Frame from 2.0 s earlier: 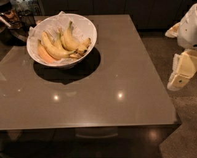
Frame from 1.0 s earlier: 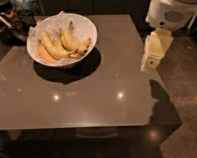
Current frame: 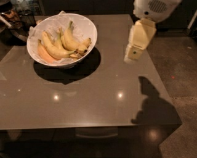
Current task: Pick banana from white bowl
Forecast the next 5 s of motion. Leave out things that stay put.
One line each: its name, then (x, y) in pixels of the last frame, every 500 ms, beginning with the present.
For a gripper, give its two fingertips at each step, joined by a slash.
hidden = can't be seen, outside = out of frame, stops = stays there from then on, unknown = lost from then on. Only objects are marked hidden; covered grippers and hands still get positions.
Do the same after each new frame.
robot gripper: (129, 61)/(135, 12) (112, 53)/(118, 5) (108, 50)/(115, 3) (92, 41)/(100, 0) (78, 36)/(87, 3) (69, 36)/(79, 10) (65, 38)/(75, 19) (61, 41)/(72, 23) (62, 43)/(73, 27) (64, 46)/(74, 30) (65, 48)/(76, 33)

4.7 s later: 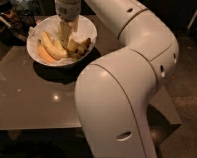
yellow banana with green stem: (73, 40) (73, 40) (73, 40) (73, 40) (73, 40) (74, 40) (74, 39) (73, 39) (72, 38) (72, 37) (70, 37)
robot gripper: (65, 47)/(75, 31) (65, 48)/(76, 33) (66, 50)/(77, 35) (67, 50)/(78, 37) (69, 50)/(79, 39) (70, 50)/(79, 40) (70, 49)/(77, 40) (70, 48)/(77, 39) (70, 48)/(76, 38) stops

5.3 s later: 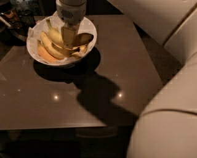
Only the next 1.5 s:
yellow banana with green stem: (68, 38) (70, 41) (71, 48) (71, 54)
robot gripper: (68, 48)/(74, 38) (71, 54)/(76, 42) (71, 61)/(77, 48) (71, 68)/(77, 54)

